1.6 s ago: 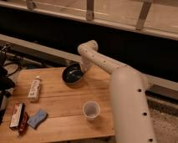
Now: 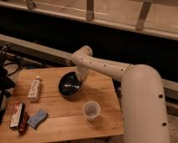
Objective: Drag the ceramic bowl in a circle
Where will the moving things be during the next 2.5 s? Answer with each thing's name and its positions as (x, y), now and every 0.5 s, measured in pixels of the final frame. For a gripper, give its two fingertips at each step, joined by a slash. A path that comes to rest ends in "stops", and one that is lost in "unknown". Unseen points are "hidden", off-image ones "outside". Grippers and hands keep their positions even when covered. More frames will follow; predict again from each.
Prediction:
black ceramic bowl: (70, 85) (65, 88) (64, 89) (66, 89) (67, 89) (68, 89)
robot gripper: (79, 84)/(81, 85) (75, 87)/(77, 88) (75, 88)/(76, 88) (75, 86)/(77, 86) (76, 84)/(78, 83) (77, 82)/(79, 81)

